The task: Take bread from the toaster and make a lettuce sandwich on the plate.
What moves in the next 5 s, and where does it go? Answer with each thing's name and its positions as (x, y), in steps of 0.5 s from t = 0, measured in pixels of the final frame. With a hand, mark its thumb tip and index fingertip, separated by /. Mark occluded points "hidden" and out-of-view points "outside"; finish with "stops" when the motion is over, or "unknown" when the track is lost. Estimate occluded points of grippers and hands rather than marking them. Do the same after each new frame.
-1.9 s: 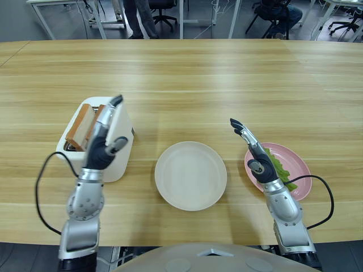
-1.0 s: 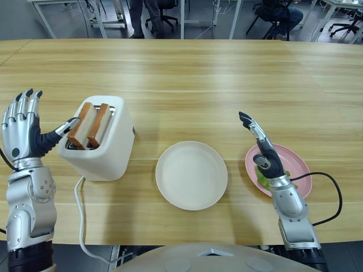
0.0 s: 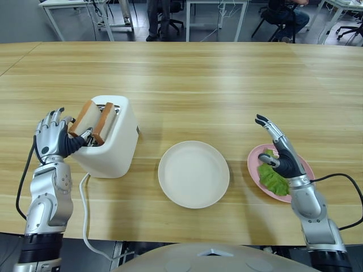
white bread slice: (87, 122) (75, 104) (57, 76) (72, 46) (146, 84) (191, 149) (201, 172) stops
green lettuce leaf: (275, 171) (276, 173) (277, 173) (280, 172) (282, 160) (268, 143) (238, 143) (210, 156) (201, 168) (201, 172) (201, 172)
left robot hand: (92, 129)/(74, 120) (72, 110)/(54, 102) (47, 85)/(29, 78) (55, 55)/(35, 45) (132, 84)/(116, 71) (184, 143)/(179, 131) (197, 159)/(194, 145) (183, 148)/(177, 124) (135, 124)/(106, 79) (119, 121)/(85, 86) (120, 127)/(97, 111)
right robot hand: (259, 156)/(257, 115) (262, 167)/(265, 131) (268, 176)/(273, 146) (279, 176)/(278, 157) (288, 160)/(283, 150) (283, 144)/(278, 134) (254, 144)/(249, 133) (225, 157)/(220, 146) (211, 171)/(205, 149) (208, 173)/(204, 138) (222, 165)/(207, 120)

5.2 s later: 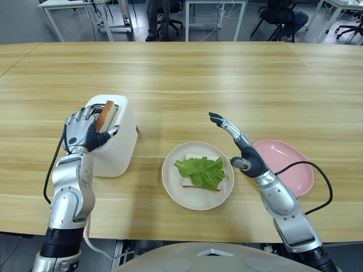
white bread slice: (105, 124) (101, 110) (107, 94) (153, 102) (201, 152) (205, 162) (205, 169) (203, 170) (199, 167) (200, 165) (202, 163)
left robot hand: (119, 126)/(99, 114) (103, 111)/(91, 102) (106, 93)/(94, 82) (152, 97)/(148, 83) (202, 139)/(203, 129) (205, 148)/(206, 140) (205, 156)/(205, 148) (206, 143)/(201, 131) (206, 118)/(194, 98) (172, 96)/(166, 77) (141, 115)/(144, 109)
right robot hand: (232, 162)/(209, 113) (233, 161)/(210, 113) (232, 166)/(211, 115) (231, 192)/(215, 134) (233, 236)/(198, 182) (221, 238)/(192, 193) (217, 232)/(191, 190) (208, 218)/(188, 184) (199, 200)/(184, 174) (199, 179)/(189, 164) (207, 173)/(203, 170)

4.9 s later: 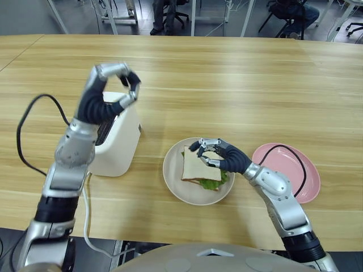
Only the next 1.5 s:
white bread slice: (203, 172) (203, 172) (202, 171) (200, 142)
white bread slice: (202, 163) (202, 163) (200, 163) (200, 135)
green lettuce leaf: (206, 171) (206, 171) (205, 169) (204, 142)
beige round plate: (198, 172) (198, 172) (197, 171) (198, 140)
left robot hand: (136, 91)/(137, 84) (163, 214)/(169, 209) (171, 221)/(175, 215) (175, 174)/(178, 168)
right robot hand: (202, 158)/(199, 154) (227, 234)/(222, 232) (216, 220)/(210, 219) (202, 184)/(197, 181)

